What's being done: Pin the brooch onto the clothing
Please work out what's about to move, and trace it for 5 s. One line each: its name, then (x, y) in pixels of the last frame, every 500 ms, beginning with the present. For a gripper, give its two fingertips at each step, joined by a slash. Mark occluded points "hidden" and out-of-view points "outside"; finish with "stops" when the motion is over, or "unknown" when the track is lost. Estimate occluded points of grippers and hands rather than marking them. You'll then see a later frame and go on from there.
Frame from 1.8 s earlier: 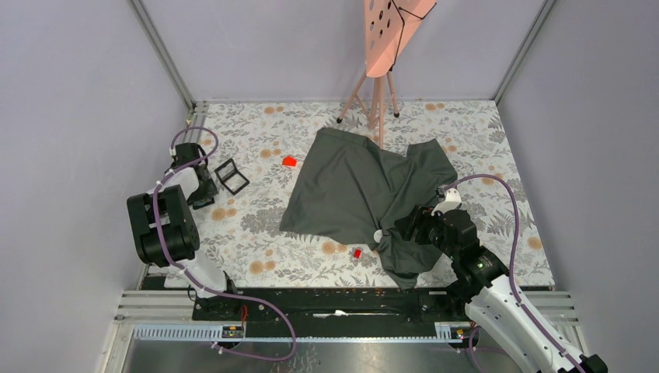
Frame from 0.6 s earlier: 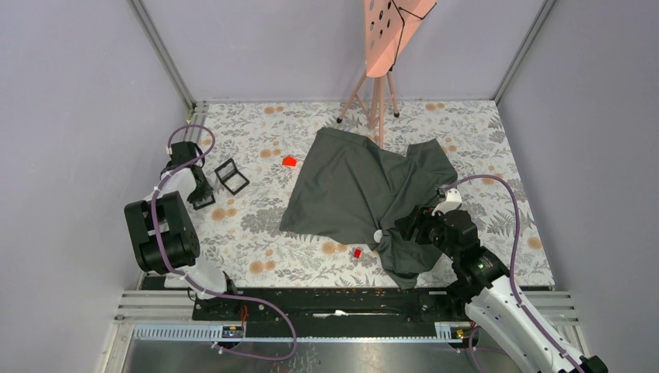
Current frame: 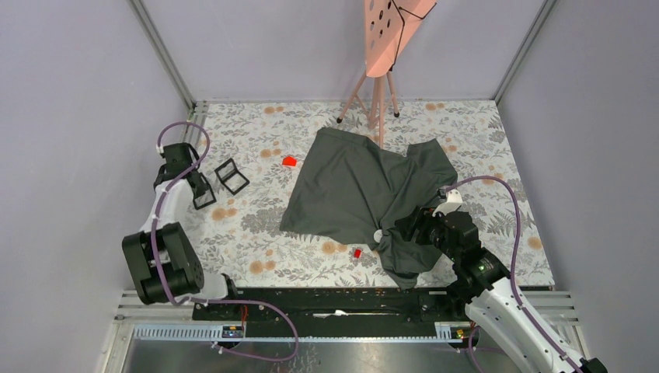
round brooch with white back: hidden hidden (328, 222) (336, 238) (340, 248) (342, 245) (346, 230) (350, 215) (350, 214) (350, 218) (348, 237)
robot's left gripper: (196, 195)/(196, 195) (232, 190)/(232, 190) (311, 214)/(311, 214) (333, 240)/(333, 240) (336, 248)/(336, 248) (337, 249)/(337, 249) (341, 227)/(344, 237) (339, 203)/(342, 208) (344, 205)/(345, 207) (347, 216)/(347, 216) (345, 238)/(345, 238)
robot's right gripper: (396, 222)/(412, 222) (395, 223)/(412, 222) (380, 221)/(394, 217) (358, 230)/(364, 226) (343, 241)/(346, 237) (341, 243)/(341, 243) (347, 224)/(347, 224) (356, 208)/(356, 208) (356, 204)/(356, 204) (354, 212)/(359, 207) (352, 232)/(354, 228)

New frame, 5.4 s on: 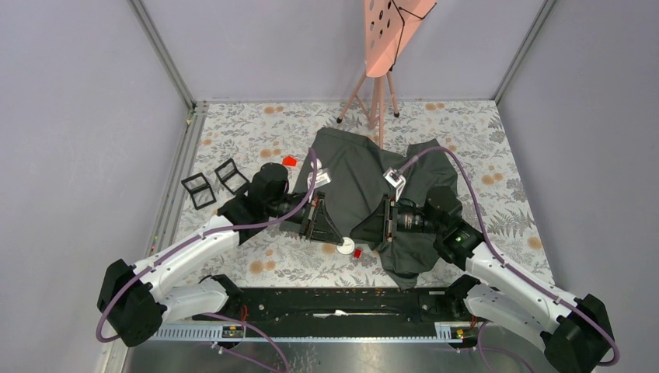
round brooch with white back: (346, 245) (348, 244) (352, 226) (355, 212) stops
robot's left gripper: (344, 241)/(344, 241) (346, 240)/(346, 240) (350, 220)/(353, 231) (353, 214)/(353, 218) (355, 215)/(355, 215) (354, 219)/(354, 220) (353, 220)/(353, 220) (352, 221)/(352, 221) (353, 221)/(353, 221) (354, 220)/(354, 220) (354, 213)/(354, 213)
robot's right gripper: (350, 234)/(351, 231) (348, 235)/(348, 235) (356, 216)/(356, 216) (361, 203)/(361, 203) (362, 202)/(362, 202) (357, 213)/(358, 209) (355, 211)/(355, 211) (353, 212)/(354, 212) (355, 214)/(356, 213) (362, 214)/(369, 208) (387, 215)/(404, 217)

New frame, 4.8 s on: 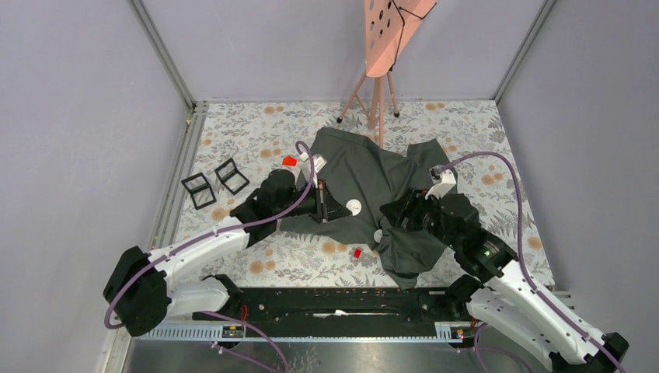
round brooch with white back: (353, 207) (360, 216) (361, 217) (367, 221) (370, 222) (373, 223) (373, 223) (373, 222) stops
robot's left gripper: (351, 213)/(351, 213) (358, 221)/(358, 221) (360, 222)/(360, 222) (365, 226)/(365, 226) (372, 223)/(372, 223) (371, 228)/(371, 228) (371, 228)/(371, 228) (372, 227)/(372, 227) (373, 227)/(374, 227) (372, 227)/(372, 227) (370, 222)/(371, 222)
robot's right gripper: (380, 207)/(396, 207) (388, 227)/(401, 230) (380, 226)/(388, 229) (385, 222)/(385, 222) (381, 223)/(381, 223) (380, 223)/(380, 223) (377, 227)/(377, 227) (376, 226)/(376, 226) (376, 230)/(376, 230) (376, 231)/(376, 231) (383, 226)/(396, 226)

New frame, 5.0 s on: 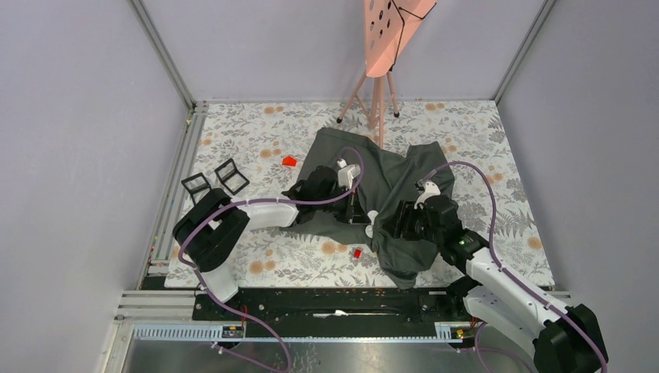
round brooch with white back: (372, 216) (371, 226) (370, 228) (370, 231) (369, 233) (368, 234) (368, 234) (370, 231) (371, 230) (366, 236) (366, 234)
second round brooch with white back: (370, 231) (370, 237) (369, 238) (369, 240) stops
robot's left gripper: (370, 222)/(371, 222) (368, 232)/(368, 232) (368, 234)/(368, 234) (367, 236)/(367, 236) (365, 238)/(366, 238) (365, 239)/(365, 239) (366, 240)/(366, 240) (368, 236)/(368, 236) (370, 235)/(370, 235) (355, 221)/(371, 229) (306, 212)/(329, 214)
robot's right gripper: (383, 225)/(396, 226) (375, 233)/(384, 232) (374, 233)/(378, 232) (373, 234)/(379, 233) (372, 237)/(377, 235) (370, 237)/(376, 235) (368, 235)/(374, 234) (372, 231)/(379, 229) (375, 228)/(382, 227) (384, 215)/(402, 214) (409, 203)/(436, 209)

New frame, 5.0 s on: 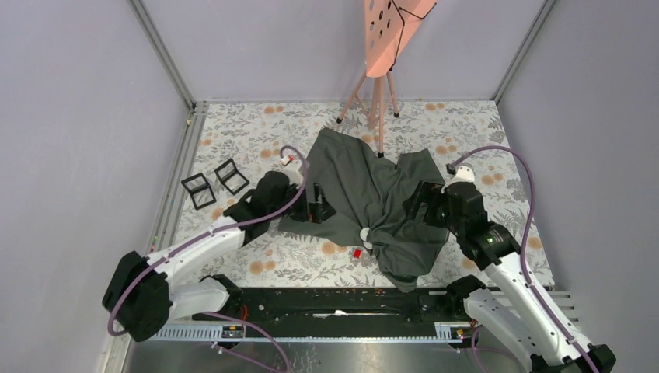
dark grey garment: (371, 203) (371, 203) (371, 203) (372, 202) (374, 199) (373, 200) (373, 200) (374, 200) (376, 196) (378, 192) (381, 188)
round brooch with white back: (366, 234) (366, 234) (365, 234) (370, 227) (384, 213) (383, 214) (383, 214) (383, 214) hidden hidden hidden
second round brooch with white back: (368, 244) (368, 244) (367, 244) (368, 237) (372, 222) (372, 223) (372, 223) (372, 223) hidden hidden hidden
robot's left gripper: (313, 207)/(336, 211) (282, 225)/(305, 218) (287, 218)/(306, 211) (289, 209)/(289, 209) (278, 208)/(278, 208) (268, 208)/(286, 198) (271, 231)/(292, 221) (286, 220)/(286, 220) (291, 182)/(299, 180) (281, 191)/(298, 185) (288, 199)/(301, 193)
robot's right gripper: (404, 203)/(431, 208) (440, 211)/(464, 228) (437, 212)/(455, 228) (446, 205)/(446, 205) (465, 195)/(469, 199) (441, 193)/(458, 212) (413, 232)/(436, 246) (423, 253)/(423, 253) (440, 217)/(447, 221) (419, 225)/(442, 236) (396, 233)/(419, 237)

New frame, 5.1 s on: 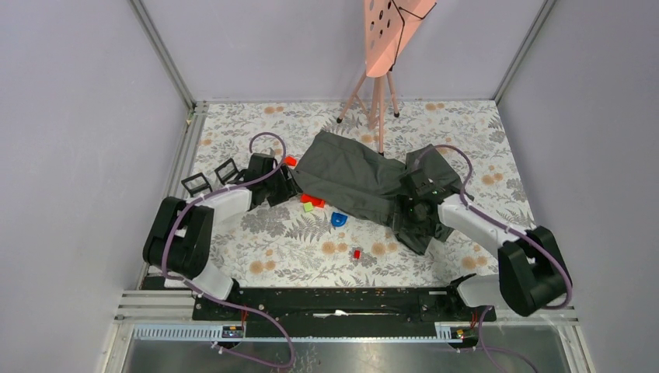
dark grey garment: (381, 188) (382, 188) (382, 189) (382, 189) (382, 189) (382, 191) (380, 211) (377, 220) stops
round brooch with white back: hidden hidden hidden hidden hidden (385, 214) (388, 240) (387, 248) stops
robot's left gripper: (288, 198)/(301, 192) (291, 187)/(303, 181) (288, 185)/(302, 179) (286, 183)/(298, 178) (288, 180)/(295, 177) (289, 175)/(289, 175) (279, 203)/(279, 203) (259, 224)/(277, 215) (317, 209)/(336, 212) (356, 233)/(370, 245) (367, 256)/(378, 271)
robot's right gripper: (395, 232)/(417, 235) (410, 234)/(410, 234) (413, 235)/(413, 235) (412, 236)/(412, 236) (410, 237)/(410, 237) (413, 245)/(413, 245) (413, 291)/(413, 291) (396, 279)/(420, 281) (394, 222)/(418, 230) (397, 192)/(412, 195) (408, 174)/(408, 174)

